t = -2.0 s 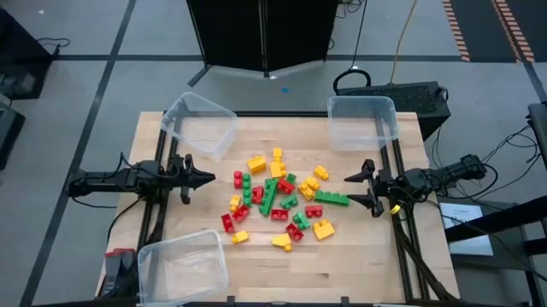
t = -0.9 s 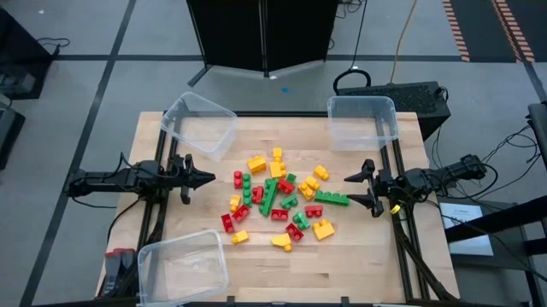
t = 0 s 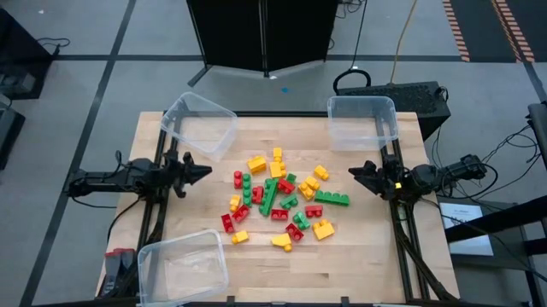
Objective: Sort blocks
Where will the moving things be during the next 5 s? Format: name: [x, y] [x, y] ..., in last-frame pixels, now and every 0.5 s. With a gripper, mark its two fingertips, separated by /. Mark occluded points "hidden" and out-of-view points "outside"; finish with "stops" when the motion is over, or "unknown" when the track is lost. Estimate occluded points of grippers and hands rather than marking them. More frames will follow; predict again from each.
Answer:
yellow sloped block: [256, 165] [256, 165] [256, 165] hidden hidden [256, 165] [256, 165] [256, 165] [257, 166] [260, 164] [242, 130]
robot's left gripper: [212, 170]/[212, 170] [203, 153]/[203, 153] [205, 152]/[205, 152] [277, 163]/[277, 163] [275, 170]/[276, 178] [264, 152]/[268, 161] [258, 154]/[262, 163] [257, 158]/[261, 167] [254, 167]/[256, 172] [260, 160]/[262, 165] [244, 121]/[247, 125]

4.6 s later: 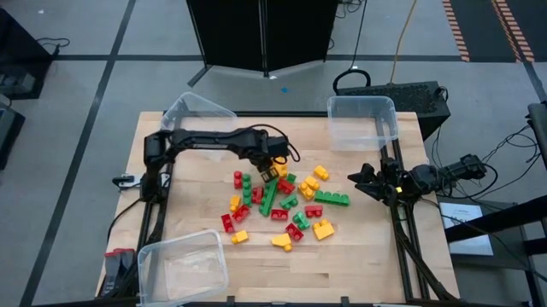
yellow sloped block: [262, 163] [237, 122] [202, 109] [203, 126] [216, 133] [218, 135] hidden [218, 135] stops
robot's left gripper: [263, 158]/[265, 162] [229, 111]/[233, 115] [198, 104]/[202, 106] [195, 112]/[205, 120] [204, 116]/[218, 128] [228, 122]/[236, 138] [281, 157]/[276, 178] [294, 166]/[288, 185] [289, 171]/[284, 189] [287, 177]/[284, 186] [286, 178]/[286, 178]
robot's right gripper: [355, 185]/[348, 178] [354, 186]/[347, 178] [353, 187]/[347, 178] [353, 187]/[347, 179] [357, 172]/[352, 163] [336, 176]/[338, 160] [355, 184]/[357, 170] stops

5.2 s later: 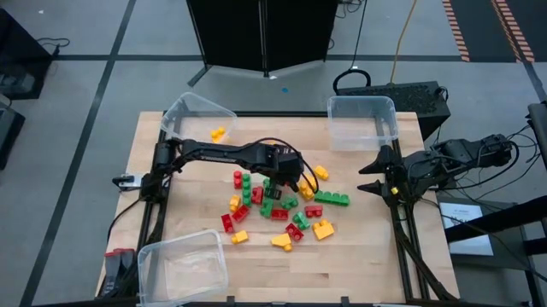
red block: [285, 182] [247, 187] [207, 227] [189, 262] [194, 266] stops
robot's left gripper: [285, 175]/[285, 176] [241, 181]/[241, 182] [199, 232]/[200, 233] [182, 257]/[182, 259] [179, 254]/[179, 270] [236, 179]/[244, 193] [256, 167]/[267, 177] [262, 181]/[273, 190] [267, 188]/[278, 197] [270, 190]/[276, 195] [267, 189]/[271, 193]

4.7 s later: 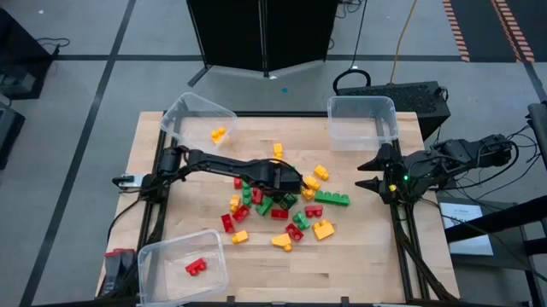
long green block: [270, 199] [271, 199] [271, 200] [271, 201] [272, 202] [281, 201] [303, 164] [327, 128] [343, 113] [344, 116] [347, 117]
robot's left gripper: [274, 188]/[278, 192] [268, 191]/[274, 198] [266, 189]/[276, 202] [261, 193]/[271, 204] [265, 199]/[271, 206] [273, 201]/[275, 202] [298, 169]/[298, 169] [330, 119]/[330, 119] [341, 113]/[341, 113] stops

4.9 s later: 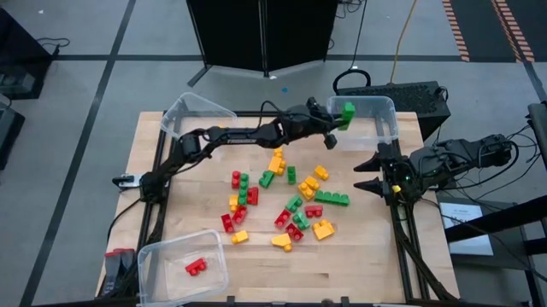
long green block: [346, 116] [351, 121] [357, 127] stops
long green block: [332, 199] [332, 199] [332, 199] [332, 199] [332, 199] [332, 200] [334, 198] [336, 194] [338, 189] stops
robot's left gripper: [344, 116]/[345, 116] [341, 109]/[346, 119] [346, 145]/[347, 158] [342, 177]/[342, 190] [335, 188]/[334, 200] [329, 190]/[329, 200] [327, 198]/[327, 199] [337, 187]/[337, 187] [344, 152]/[344, 152] [343, 179]/[341, 187] [341, 176]/[343, 187]

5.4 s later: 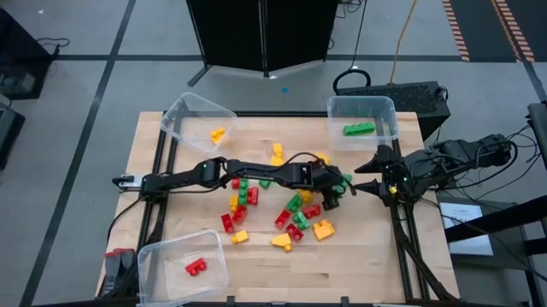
long green block: [338, 188] [338, 183] [337, 182] [334, 179] [334, 179] [334, 180] [334, 180] [334, 180] [322, 184] [310, 188] [310, 188]
robot's left gripper: [336, 182]/[340, 192] [328, 188]/[333, 197] [332, 188]/[334, 192] [332, 191]/[332, 191] [337, 186]/[337, 186] [331, 176]/[330, 184] [309, 166]/[309, 175] [301, 152]/[302, 162] [290, 152]/[291, 163] [282, 157]/[282, 168] [294, 150]/[295, 160]
robot's right gripper: [354, 186]/[355, 172] [354, 186]/[355, 172] [354, 186]/[355, 172] [354, 186]/[355, 172] [354, 186]/[354, 172] [354, 187]/[356, 173] [370, 171]/[380, 164] [351, 175]/[361, 170] [340, 175]/[350, 171] [310, 180]/[318, 175] [335, 169]/[343, 163]

